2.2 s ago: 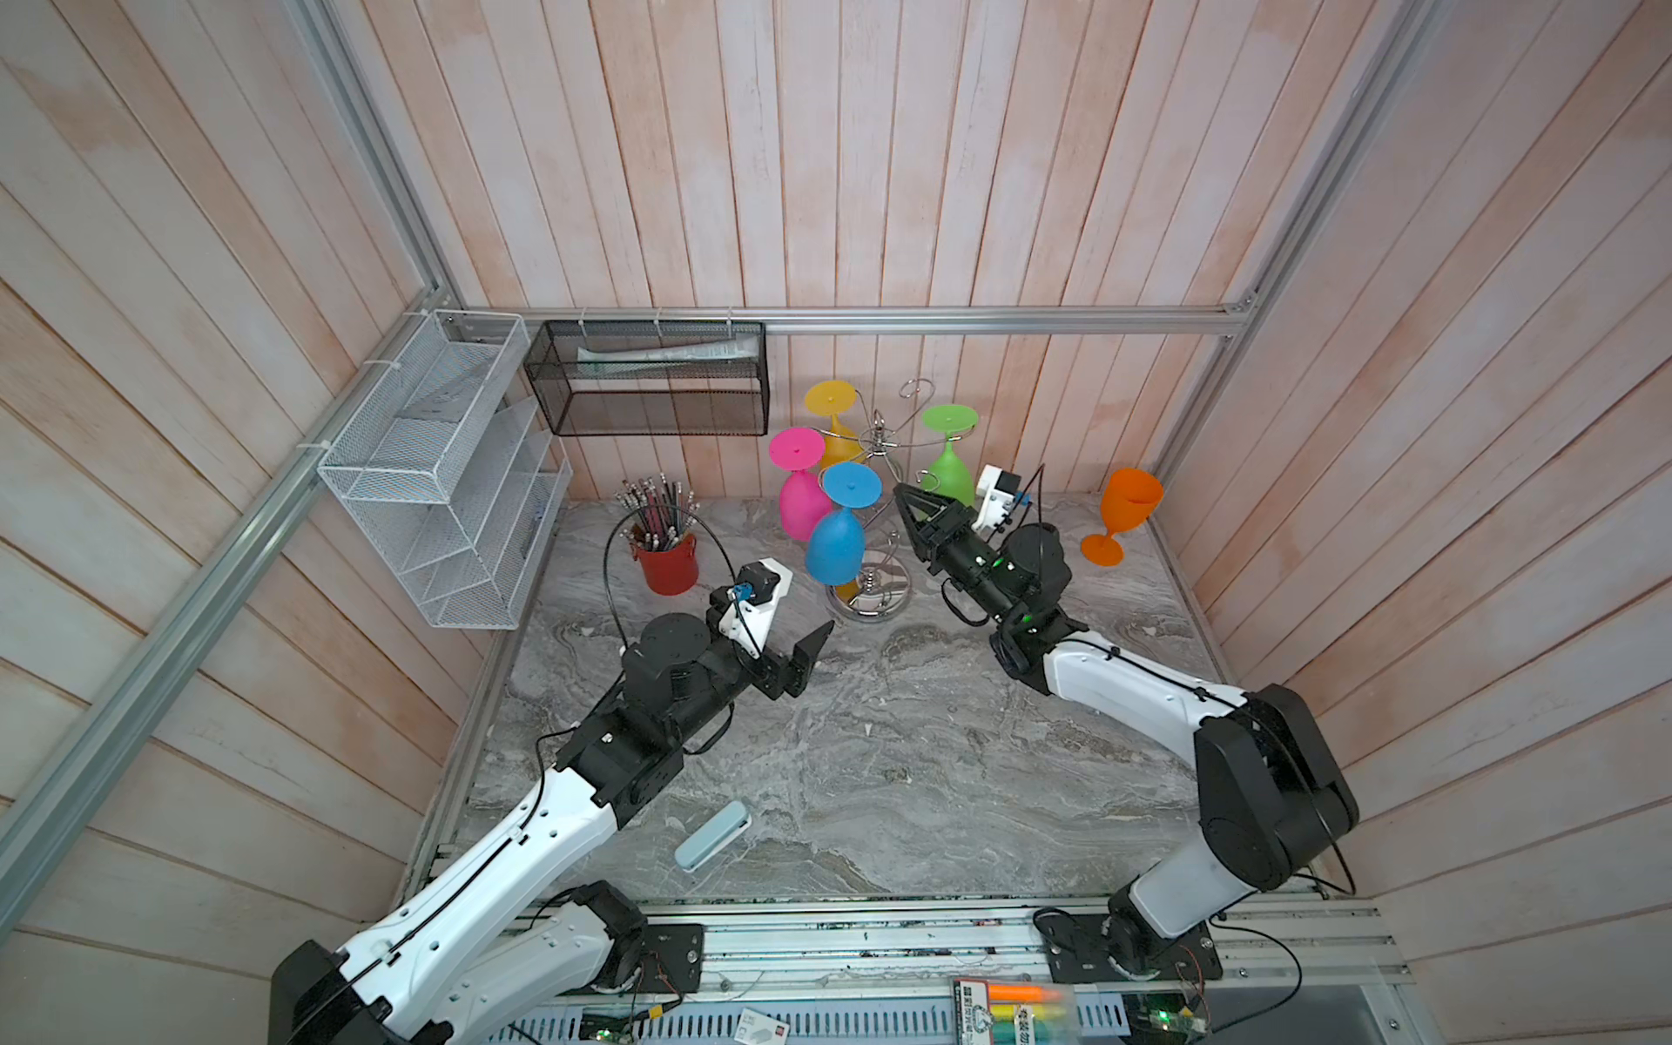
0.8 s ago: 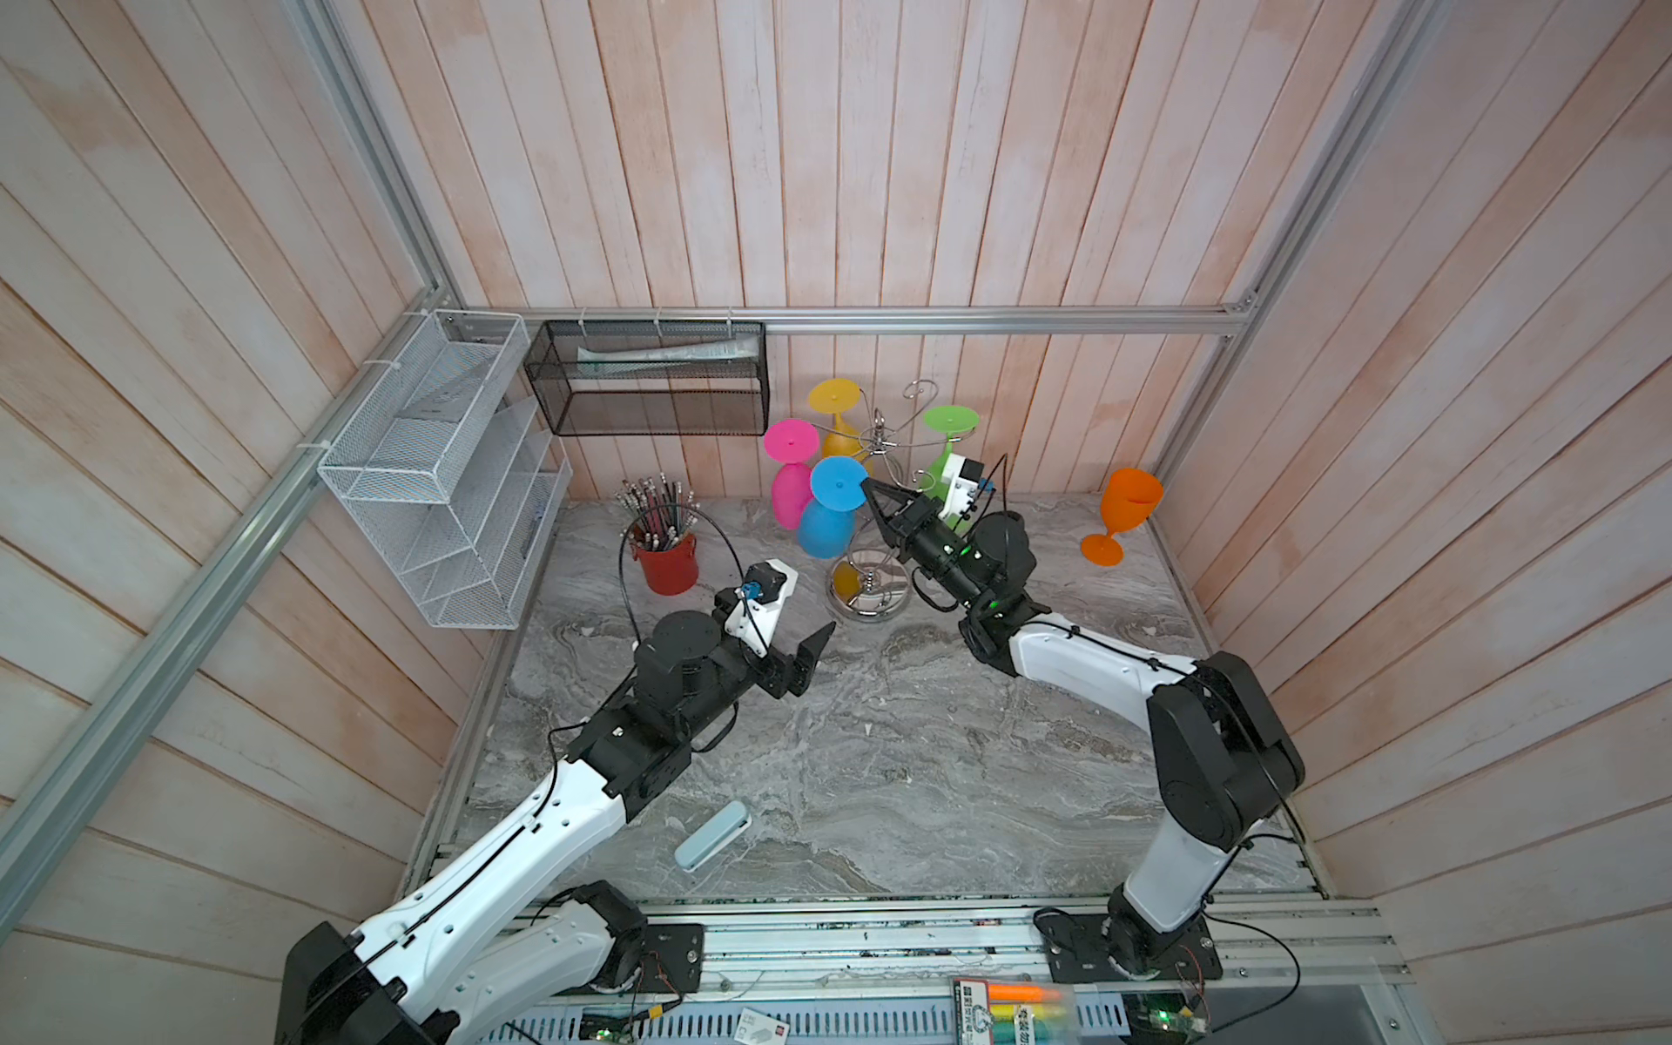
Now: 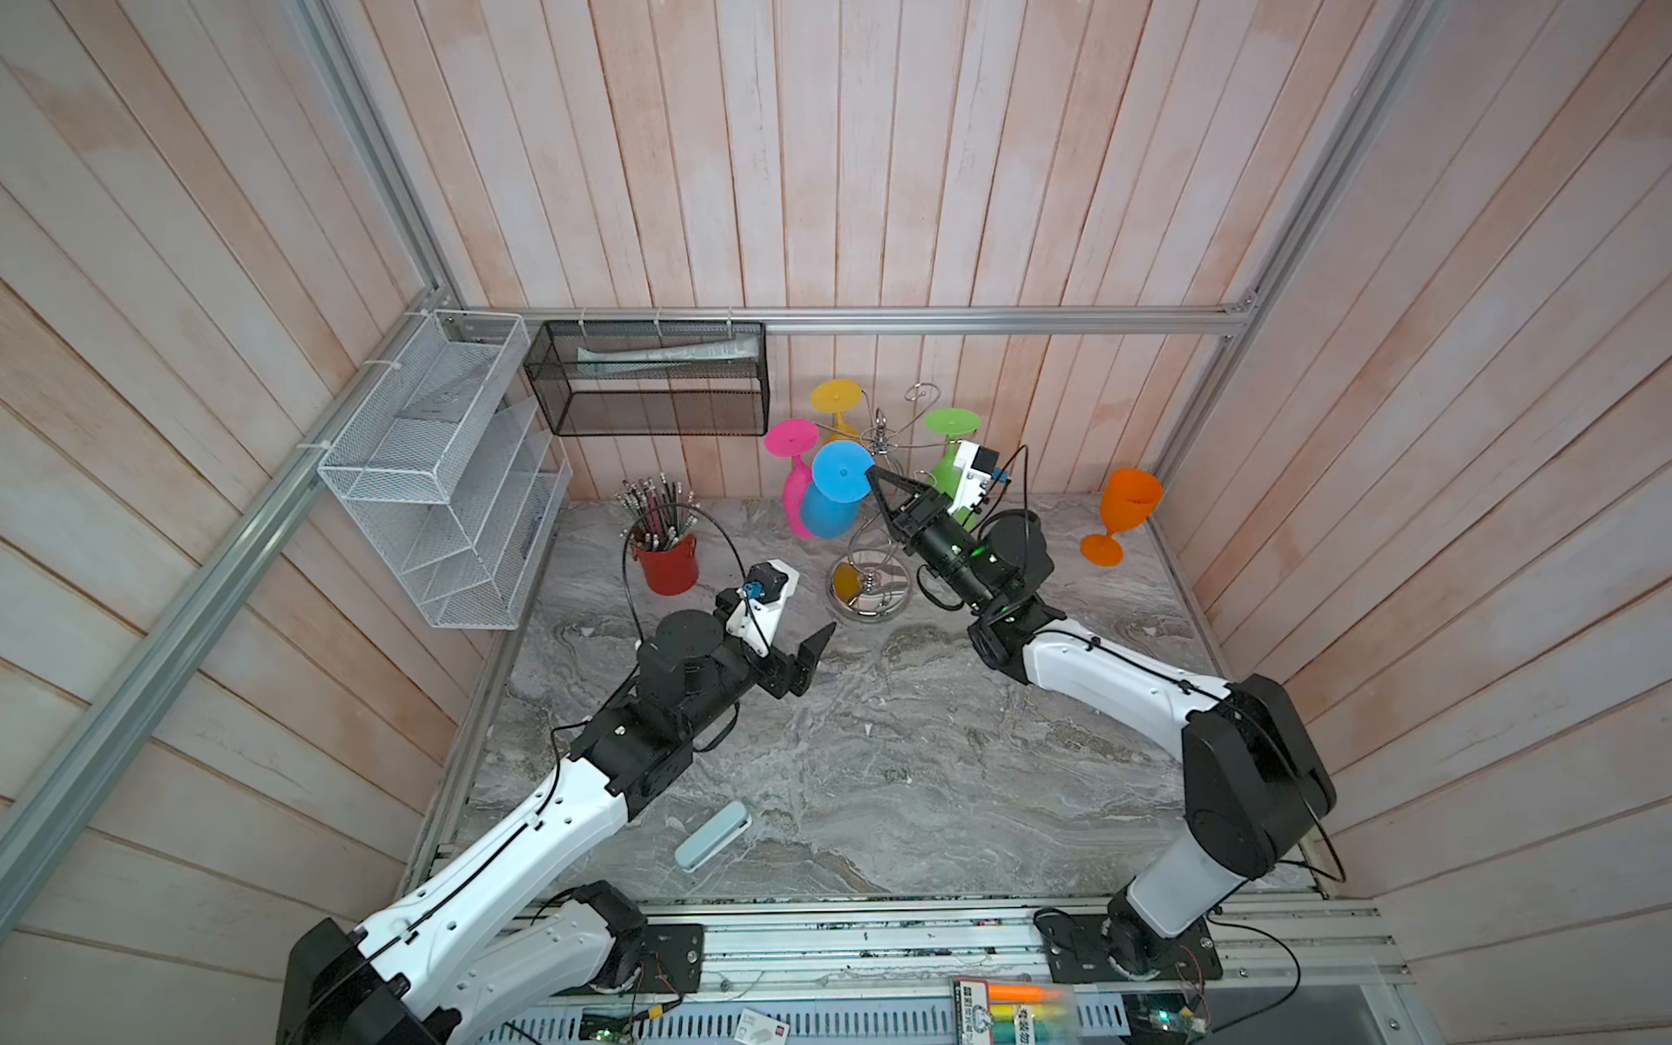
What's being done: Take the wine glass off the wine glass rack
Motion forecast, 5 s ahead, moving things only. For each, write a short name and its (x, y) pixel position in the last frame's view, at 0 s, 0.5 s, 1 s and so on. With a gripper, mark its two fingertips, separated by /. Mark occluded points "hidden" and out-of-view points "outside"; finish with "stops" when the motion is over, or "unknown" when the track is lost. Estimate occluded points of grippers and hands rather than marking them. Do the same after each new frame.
blue wine glass: (833, 494) (828, 490) (823, 486) (824, 483) (832, 496) (835, 497) (842, 498) (859, 497) (877, 508) (891, 540) (891, 562)
robot's right gripper: (870, 470)/(870, 471) (867, 475)/(867, 476) (850, 463)/(850, 464) (860, 451)/(860, 451) (872, 463)/(872, 463) (881, 459)/(881, 460) (885, 456)/(885, 457) (902, 448)/(902, 449) (922, 465)/(922, 466) (937, 499)/(937, 500) (940, 526)/(940, 527)

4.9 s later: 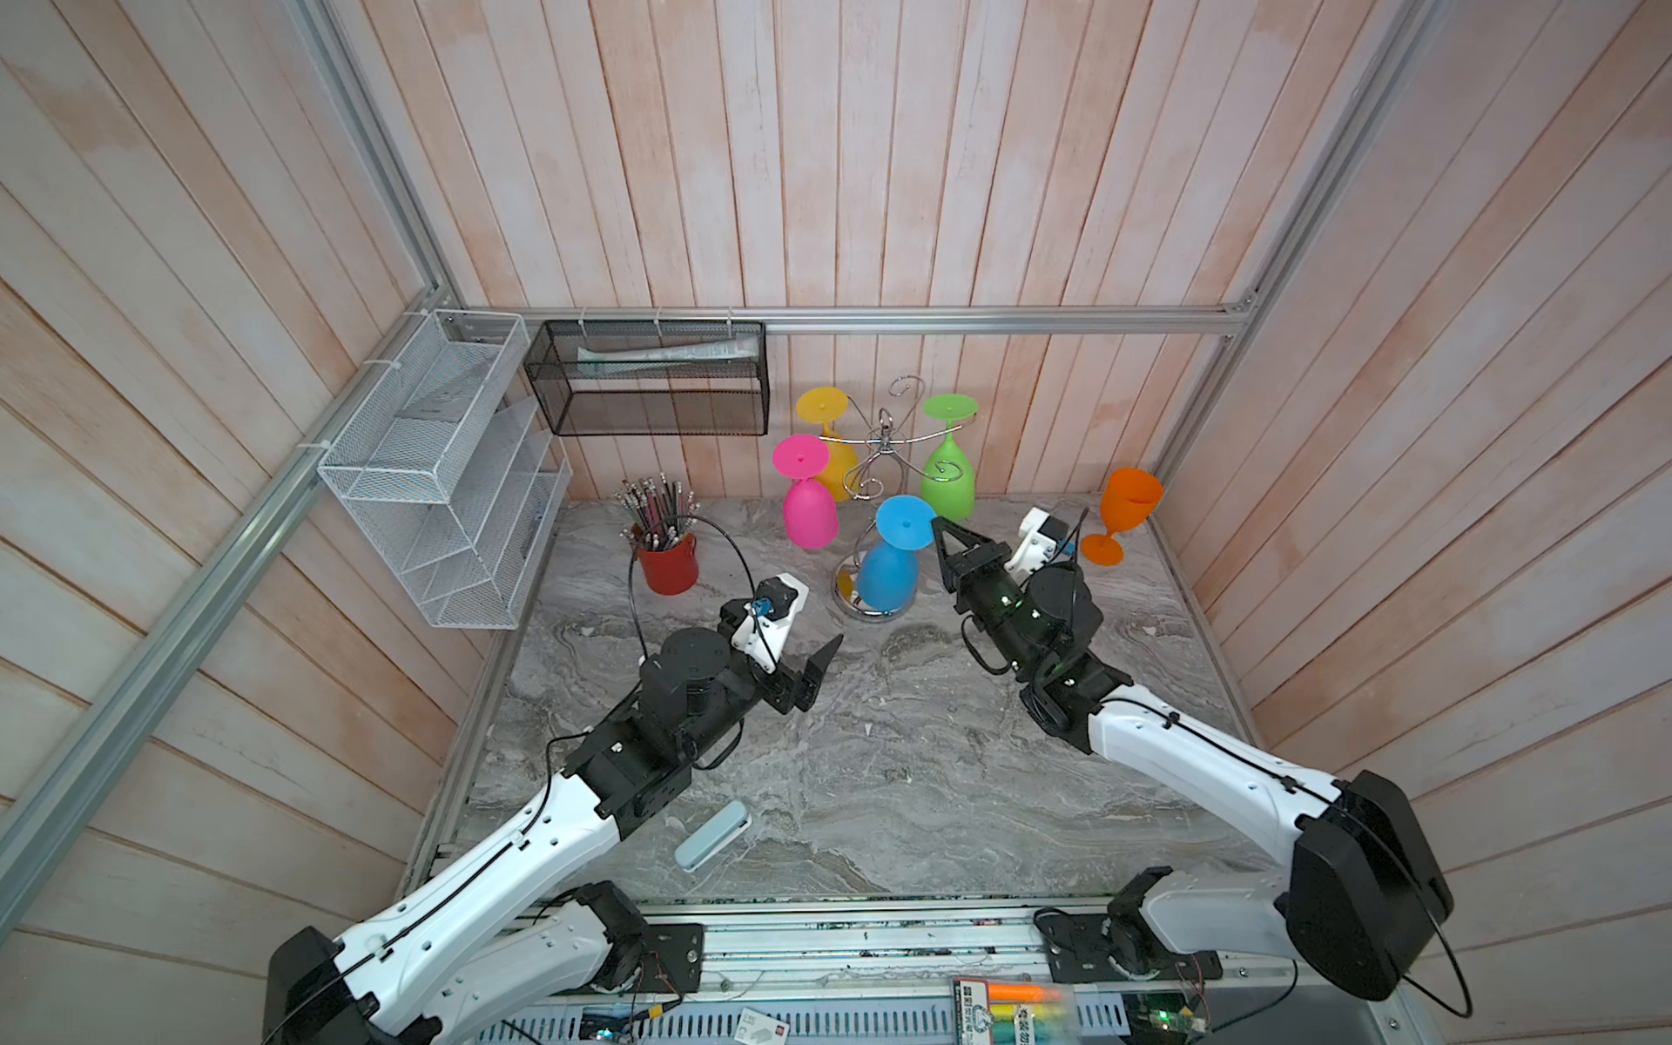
blue wine glass: (894, 559) (882, 576) (870, 593) (864, 593) (862, 591) (859, 586) (859, 584) (868, 590) (882, 602) (889, 618) (886, 642)
robot's left gripper: (784, 600)/(840, 639) (801, 606)/(858, 657) (816, 611)/(864, 667) (854, 595)/(877, 638) (835, 572)/(857, 607) (833, 565)/(851, 602) (847, 556)/(860, 587) (857, 569)/(859, 573) (851, 564)/(852, 566) (824, 567)/(826, 569) (800, 592)/(802, 594)
robot's right gripper: (937, 521)/(937, 522) (943, 536)/(943, 537) (910, 554)/(910, 554) (899, 555)/(899, 555) (897, 555)/(897, 556) (898, 551)/(898, 552) (896, 550)/(896, 551) (893, 546)/(893, 547) (894, 538)/(895, 551) (925, 533)/(932, 544) (938, 533)/(958, 530)

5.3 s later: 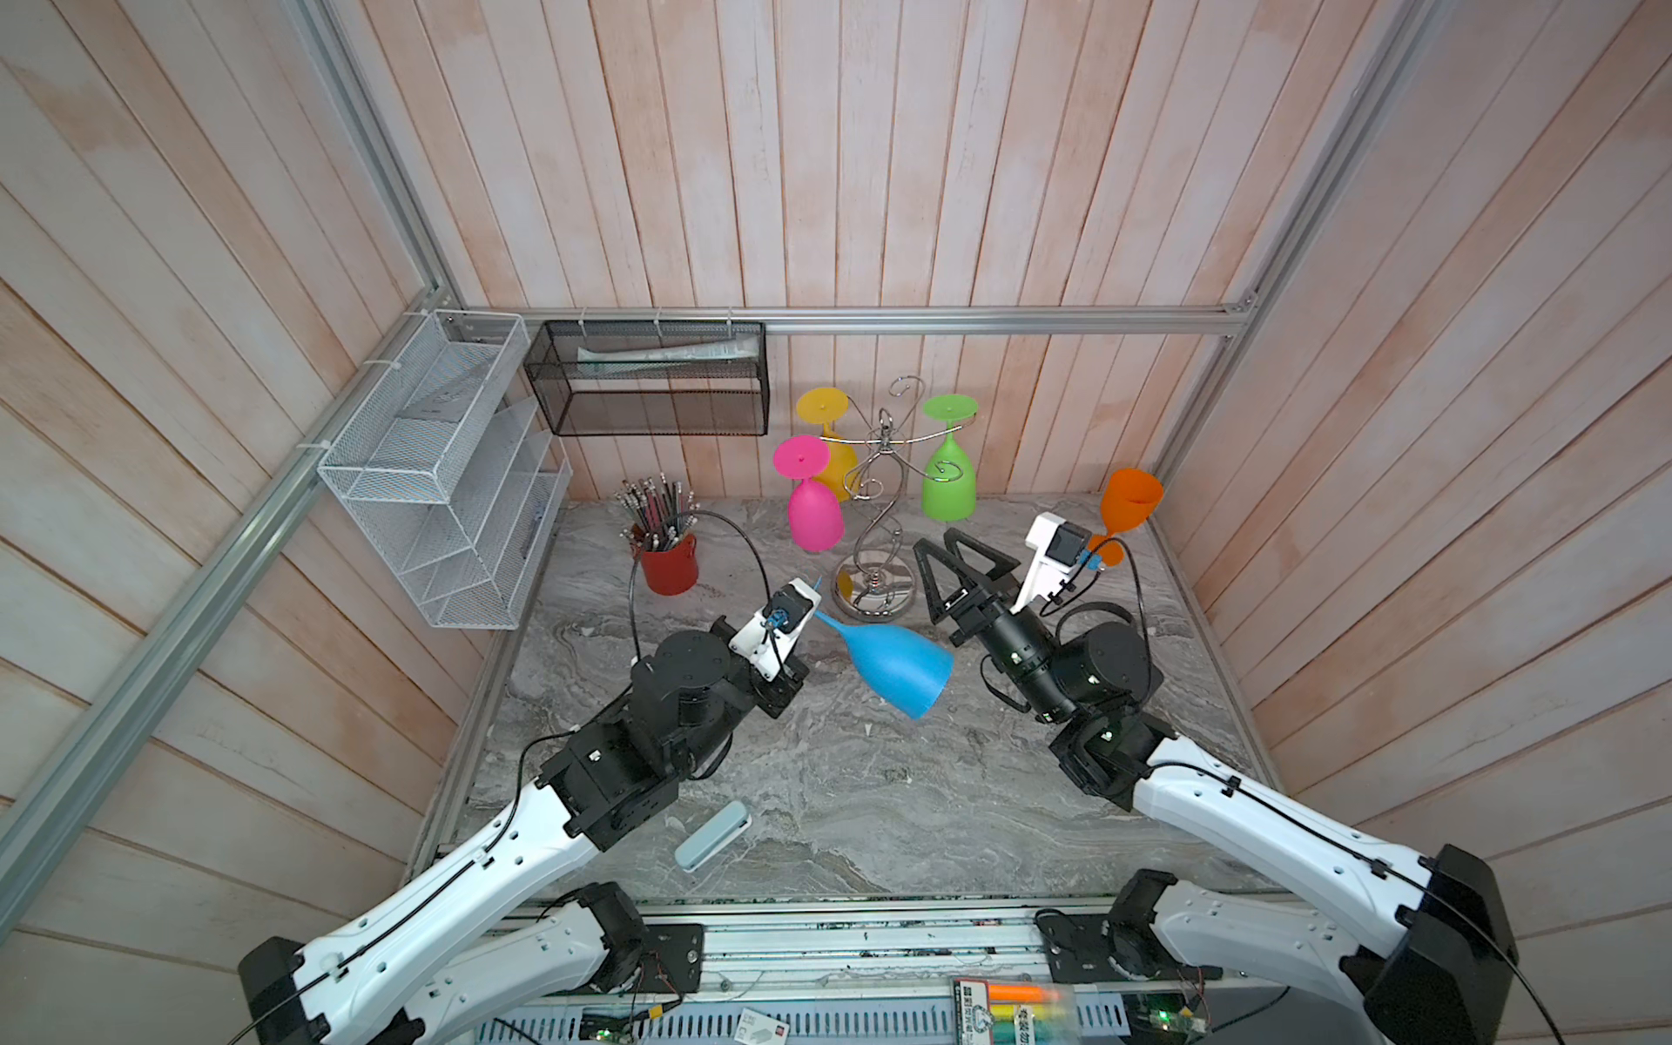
blue wine glass: (883, 658) (888, 664) (894, 664) (895, 643) (889, 626) (879, 617) (864, 604) (841, 586) (825, 580) stops
robot's left gripper: (802, 615)/(804, 617) (802, 645)/(804, 646) (809, 656)/(811, 657) (815, 650)/(816, 650) (812, 642)/(813, 642) (802, 637)/(804, 637) (789, 631)/(790, 630) (770, 621)/(771, 621) (763, 619)/(764, 619) stops
robot's right gripper: (919, 543)/(945, 533) (904, 552)/(934, 532) (916, 551)/(949, 528) (922, 549)/(955, 527) (937, 546)/(968, 525) (923, 548)/(948, 527) (916, 562)/(937, 540) (898, 570)/(913, 548) (860, 581)/(874, 559) (843, 582)/(855, 564) (840, 573)/(841, 572)

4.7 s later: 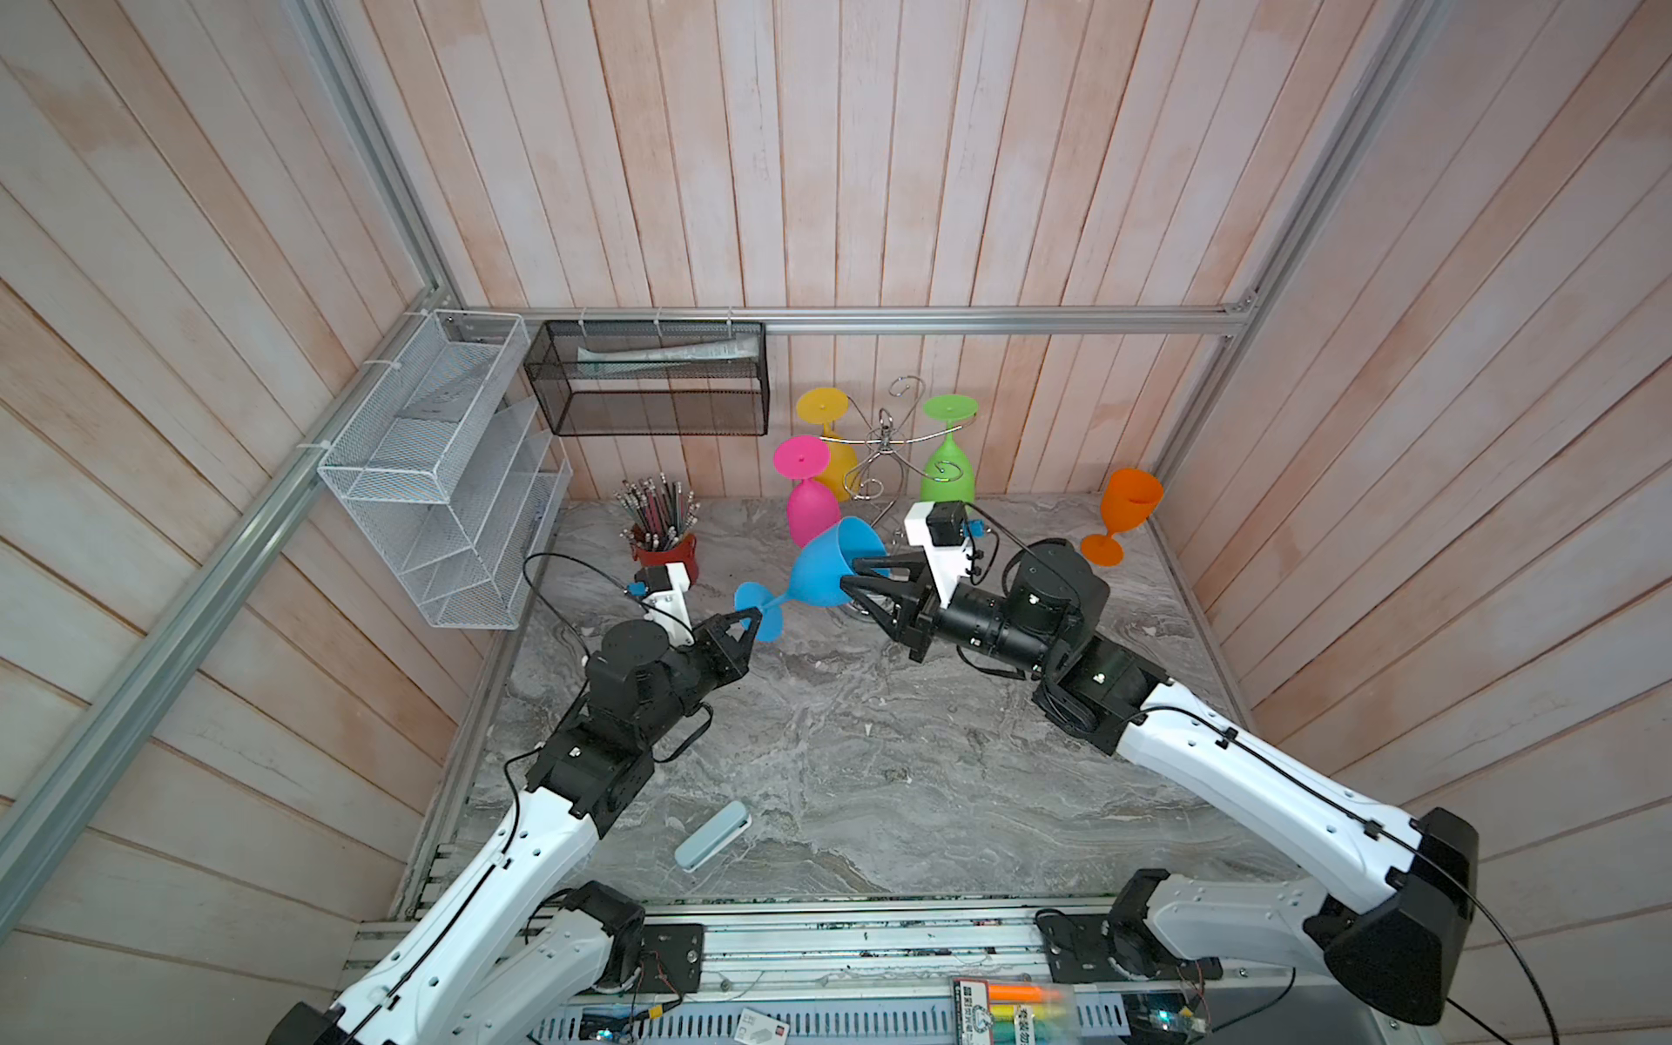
blue wine glass: (820, 572) (818, 572) (828, 570) (836, 575) (891, 572) (955, 561) (991, 559) (1019, 559) (1049, 554) (1065, 545) (1066, 517)
robot's left gripper: (756, 614)/(758, 614) (753, 614)/(754, 613) (739, 622)/(767, 608) (733, 625)/(771, 608) (727, 630)/(773, 612) (725, 634)/(773, 617) (724, 625)/(779, 619) (744, 596)/(801, 619) (768, 631)/(821, 677) stops
robot's right gripper: (841, 582)/(851, 567) (839, 575)/(840, 573) (838, 576)/(838, 575) (839, 583)/(840, 582) (893, 580)/(894, 579) (968, 547)/(969, 546) (981, 557)/(982, 557) (1011, 534)/(1012, 534) (1054, 527)/(1055, 527) (1052, 512)/(1054, 512) (1051, 482)/(1052, 482)

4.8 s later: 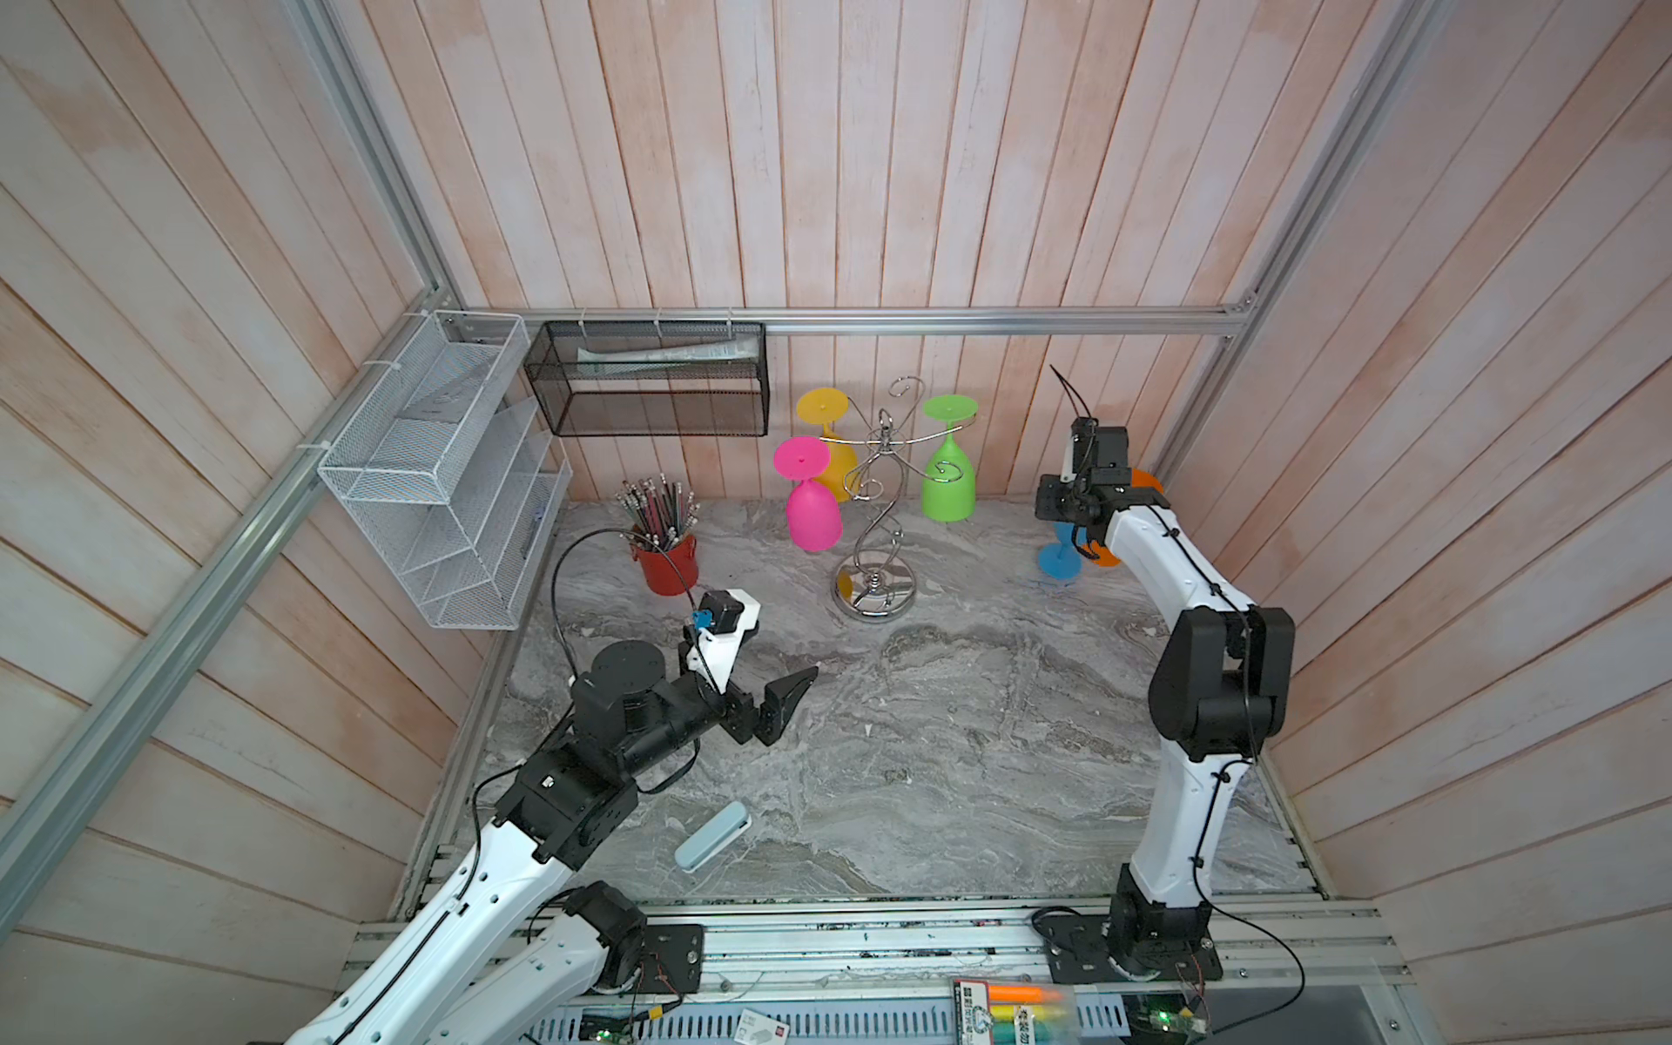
robot's right gripper: (1055, 494)/(1056, 494) (1046, 467)/(1047, 467) (1033, 480)/(1037, 480) (1015, 477)/(1043, 479) (1033, 414)/(1064, 423) (975, 434)/(1001, 446) (962, 413)/(982, 427) (961, 414)/(978, 428) (1003, 407)/(1013, 421) (991, 387)/(997, 401) (973, 394)/(980, 408)

